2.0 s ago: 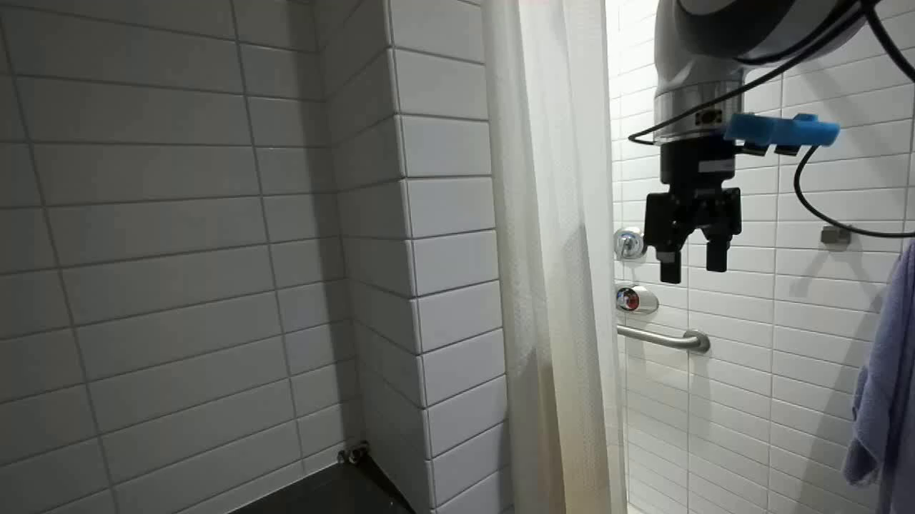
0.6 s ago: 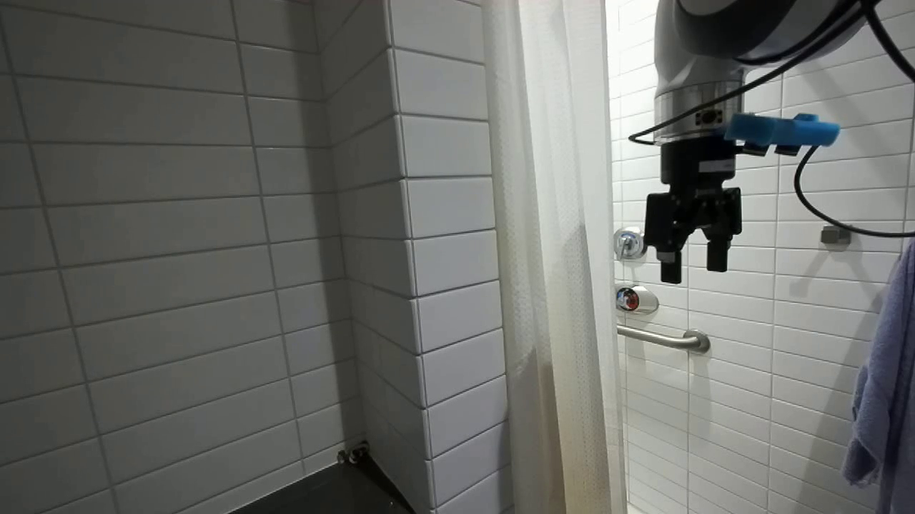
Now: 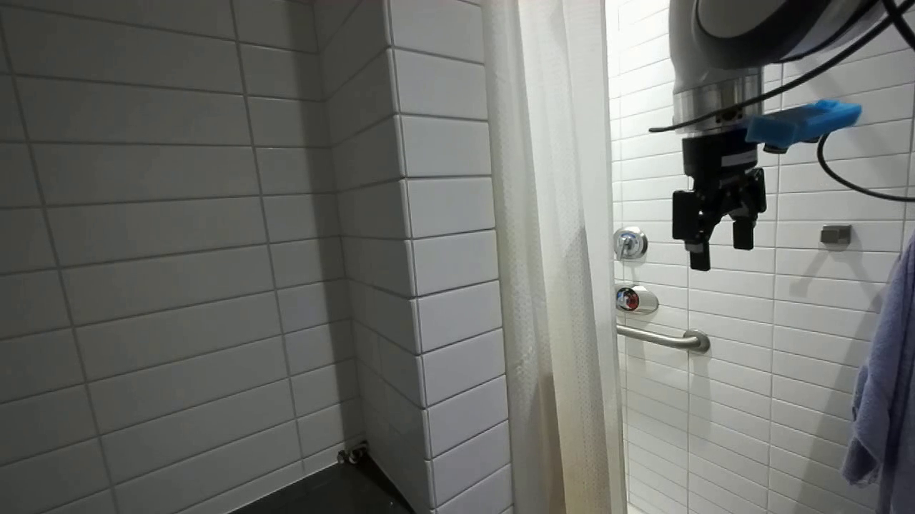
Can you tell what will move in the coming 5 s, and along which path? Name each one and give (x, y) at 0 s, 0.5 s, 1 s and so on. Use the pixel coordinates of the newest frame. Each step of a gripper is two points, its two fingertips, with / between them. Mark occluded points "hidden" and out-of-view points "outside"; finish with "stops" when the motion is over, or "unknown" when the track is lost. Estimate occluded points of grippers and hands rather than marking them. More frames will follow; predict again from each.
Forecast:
black robot gripper: (701, 268)/(743, 248) (700, 260)/(742, 234) (699, 252)/(741, 221) (702, 250)/(741, 216) (711, 258)/(742, 230) (721, 264)/(737, 239) (730, 266)/(726, 243) (746, 257)/(730, 238) (761, 251)/(741, 234) (773, 254)/(750, 238) (765, 243)/(736, 229)

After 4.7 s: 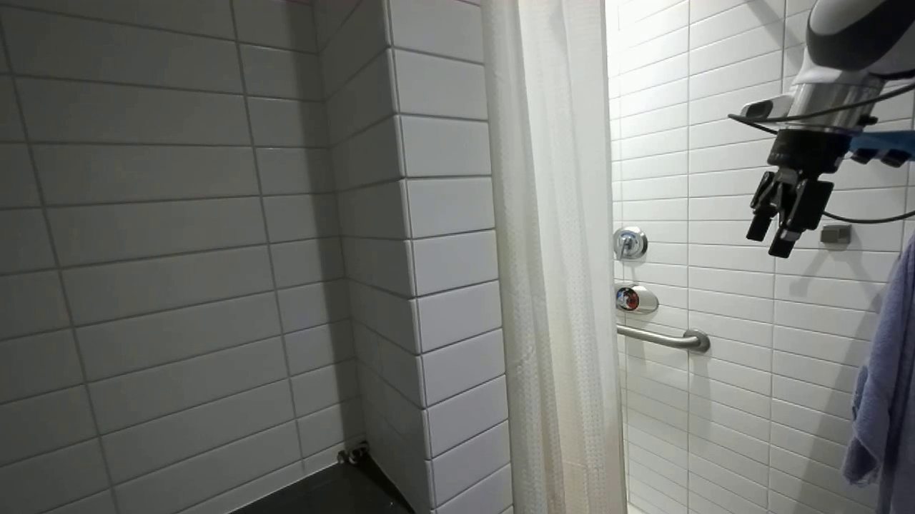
black robot gripper: (778, 256)/(753, 240) (759, 237)/(727, 224) (740, 218)/(701, 208) (733, 206)/(693, 198) (727, 194)/(687, 190) (728, 191)/(688, 187) (712, 190)/(673, 184) (666, 159)/(625, 159) (643, 151)/(600, 148) (632, 155)/(592, 148) (605, 159)/(574, 142)

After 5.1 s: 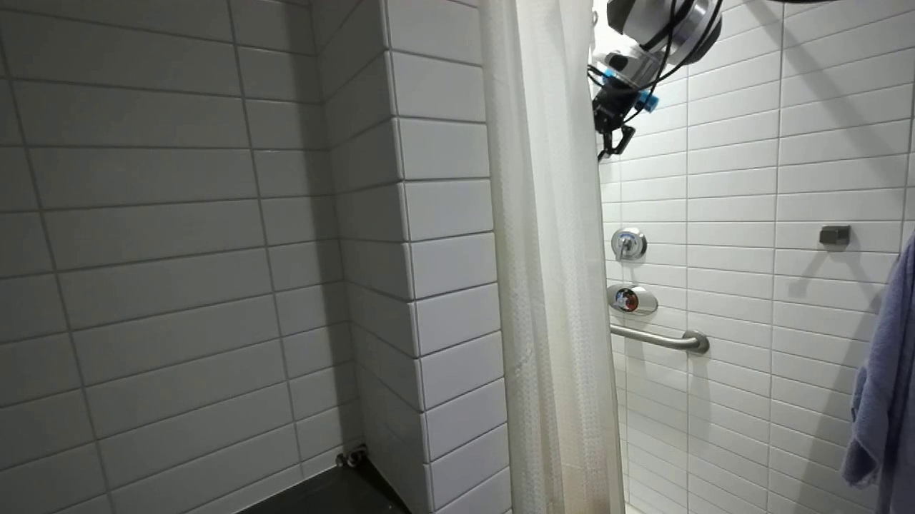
white shower curtain: (552, 257) (545, 265) (545, 266) (545, 267) (539, 271) stops
black robot gripper: (599, 158)/(570, 140) (578, 136)/(549, 116) (575, 135)/(545, 114) (574, 136)/(542, 114) (546, 120)/(517, 97) (528, 111)/(501, 87) stops

